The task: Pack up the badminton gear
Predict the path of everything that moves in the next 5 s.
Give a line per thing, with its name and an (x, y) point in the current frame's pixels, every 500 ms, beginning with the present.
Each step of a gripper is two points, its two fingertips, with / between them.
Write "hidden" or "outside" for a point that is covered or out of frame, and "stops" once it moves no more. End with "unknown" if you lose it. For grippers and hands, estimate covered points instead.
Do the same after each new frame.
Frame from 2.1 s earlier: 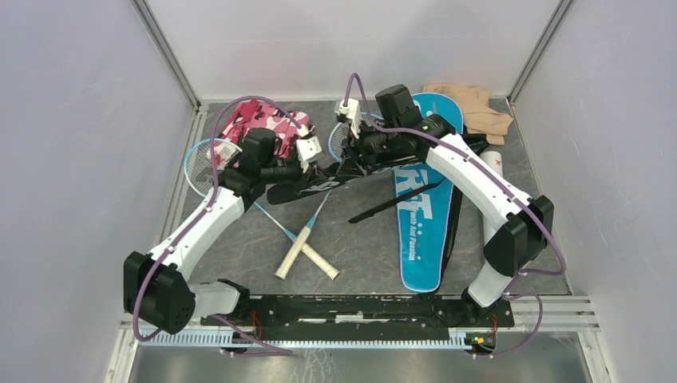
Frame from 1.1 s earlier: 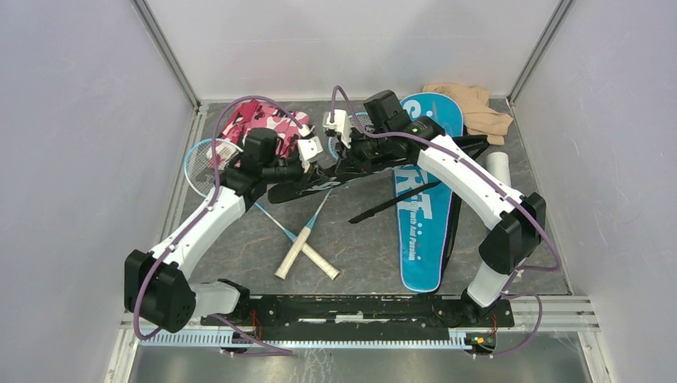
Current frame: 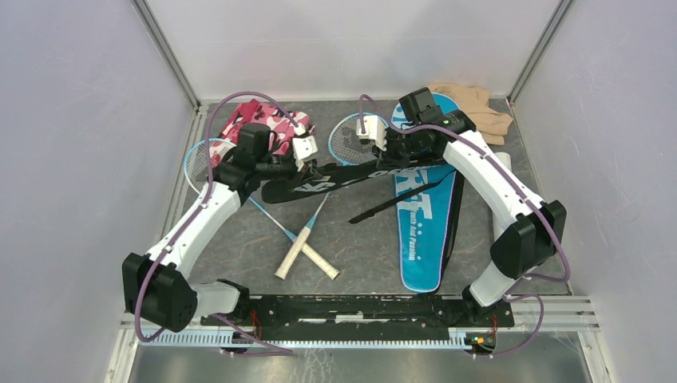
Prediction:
black Crossway racket cover: (349, 173) (320, 172) (310, 166) (316, 167) (309, 162) (291, 150) (273, 134) (288, 139) (295, 154) stops
robot's left gripper: (321, 173)/(322, 175) (296, 161)/(296, 163) (271, 156)/(271, 158) (257, 160)/(257, 162) (258, 162)/(258, 164) (240, 132)/(241, 133) (241, 139)/(242, 141) (264, 153)/(268, 163) (256, 172)/(260, 202) (268, 172)/(274, 202) (284, 167)/(293, 196)
robot's right gripper: (378, 164)/(378, 163) (394, 159)/(394, 157) (421, 155)/(421, 154) (455, 157)/(456, 156) (457, 166)/(457, 165) (458, 152)/(467, 137) (449, 161)/(459, 145) (437, 170)/(447, 155) (441, 177)/(460, 167) (444, 177)/(462, 172) (444, 180)/(460, 176)

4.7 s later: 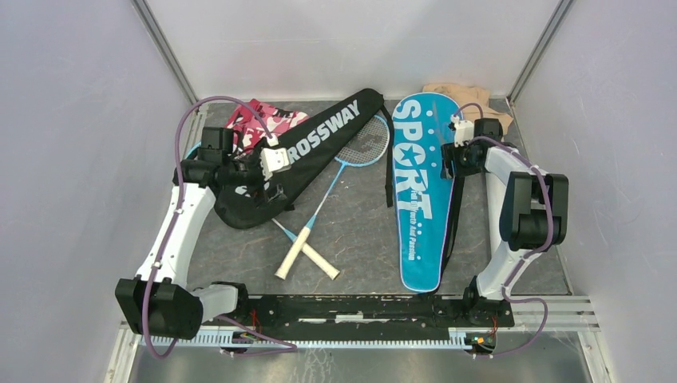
blue Sport racket cover: (426, 187) (426, 187) (429, 182) (430, 169) (407, 176) (392, 186) (384, 192) (383, 193) (384, 194) (389, 196) (389, 197)
robot's left gripper: (278, 166)/(286, 196) (287, 165)/(296, 193) (289, 154)/(302, 180) (308, 148)/(325, 166) (341, 134)/(360, 137) (360, 132)/(381, 125) (369, 140)/(385, 134) (379, 139)/(379, 139) (384, 135)/(384, 135) stops
robot's right gripper: (442, 175)/(459, 172) (445, 180)/(459, 177) (452, 173)/(452, 173) (453, 137)/(453, 137) (419, 151)/(419, 151) (397, 158)/(397, 158) (384, 164)/(384, 164) (378, 167)/(380, 165) (386, 157)/(398, 144) (379, 187)/(388, 169) (382, 199)/(388, 185)

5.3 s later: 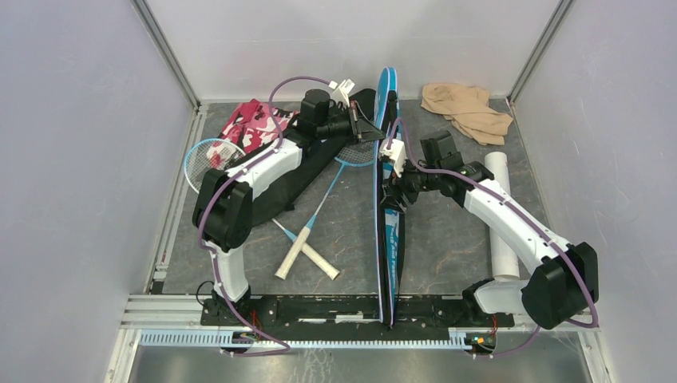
blue Sport racket cover: (389, 197) (390, 190) (390, 190) (391, 185) (392, 179) (388, 179) (384, 180) (384, 180) (384, 180) (386, 180) (391, 179)
robot's left gripper: (385, 135)/(385, 135) (384, 131)/(384, 131) (383, 130)/(383, 130) (381, 135)/(381, 135) (377, 132)/(380, 130) (377, 148)/(384, 145) (387, 156)/(396, 154) (387, 155)/(393, 154) (388, 155)/(397, 155) (393, 157)/(393, 157) (394, 155)/(394, 155)
robot's right gripper: (380, 205)/(386, 187) (381, 199)/(393, 183) (380, 199)/(387, 187) (379, 197)/(379, 197) (394, 182)/(394, 182) (397, 176)/(397, 176) (396, 176)/(396, 176) (396, 176)/(396, 176) (396, 176)/(396, 176) (399, 175)/(399, 175) (407, 172)/(413, 168)

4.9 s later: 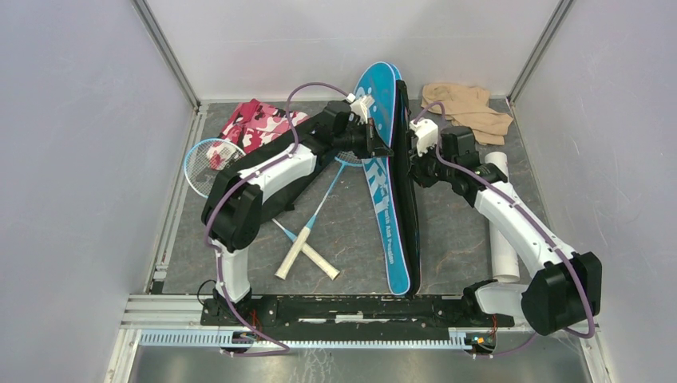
blue Sport racket cover: (390, 178) (398, 184) (397, 184) (405, 182) (419, 174) (426, 187) (426, 193) (425, 194) (424, 195) (427, 192) (438, 190)
blue badminton racket: (330, 190) (330, 190) (330, 190) (330, 190) (330, 190) (330, 190) (330, 190) (330, 190) (330, 190) (335, 190) (333, 175)
robot's left gripper: (394, 154)/(394, 154) (394, 157)/(394, 157) (395, 158)/(395, 158) (392, 158)/(392, 158) (395, 153)/(395, 153) (397, 168)/(404, 167) (356, 167)/(375, 171) (331, 176)/(347, 185) (333, 183)/(339, 187) (342, 189)/(342, 189) (343, 176)/(343, 176)
robot's right gripper: (409, 173)/(411, 172) (401, 161)/(413, 153) (399, 158)/(410, 152) (412, 145)/(412, 145) (438, 131)/(438, 131) (448, 148)/(448, 148) (435, 152)/(435, 152) (430, 153)/(430, 153) (428, 154)/(428, 154) (438, 150)/(438, 150) (454, 146)/(454, 146)

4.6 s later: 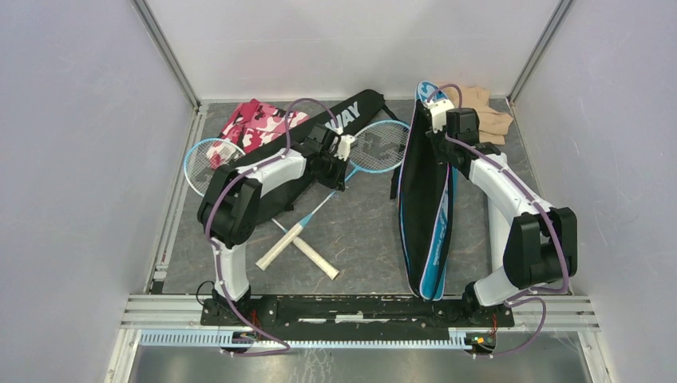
blue badminton racket: (336, 189) (332, 171) (331, 176) (347, 192) (367, 196) (390, 201) (400, 204) (399, 204) (401, 203) (413, 186) (420, 182)
robot's left gripper: (343, 189)/(344, 189) (339, 170)/(339, 171) (333, 177)/(333, 177) (348, 195)/(348, 195) (378, 196)/(379, 196) (403, 190)/(406, 191) (391, 203)/(404, 207) (390, 228)/(399, 232) (392, 238)/(393, 239) (410, 214)/(411, 214) (427, 209)/(429, 208)
robot's right gripper: (441, 150)/(441, 150) (453, 146)/(453, 146) (441, 144)/(441, 144) (430, 146)/(430, 146) (421, 152)/(421, 152) stops

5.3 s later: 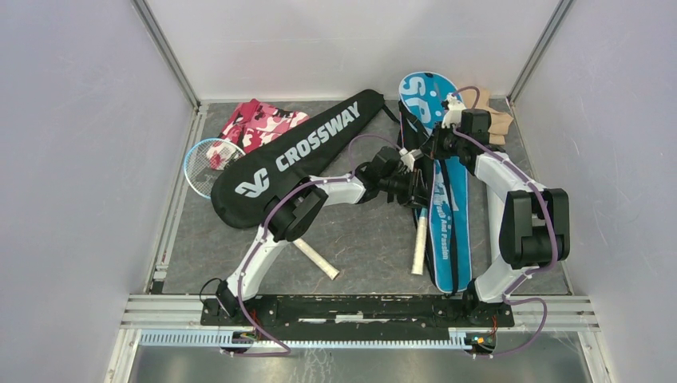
blue Sport racket cover: (437, 182) (433, 190) (433, 189) (432, 189) (432, 187) (432, 183) (436, 181) (435, 182) (422, 179) (411, 176) (408, 175)
blue badminton racket: (424, 180) (425, 192) (425, 193) (425, 192) (425, 190) (426, 185) (430, 183) (432, 183) (422, 178) (414, 174) (414, 169)
robot's left gripper: (432, 207)/(435, 206) (422, 211)/(429, 210) (428, 231)/(436, 233) (427, 236)/(436, 238) (430, 235)/(439, 235) (429, 232)/(434, 231) (437, 227)/(442, 226) (444, 226)/(448, 224) (430, 228)/(440, 225) (396, 212)/(410, 216) (375, 205)/(387, 212)
robot's right gripper: (420, 149)/(420, 149) (419, 154)/(419, 154) (419, 151)/(419, 151) (418, 151)/(418, 151) (418, 148)/(418, 148) (428, 141)/(428, 141) (427, 143)/(427, 143) (428, 141)/(428, 141) (431, 142)/(431, 142) stops

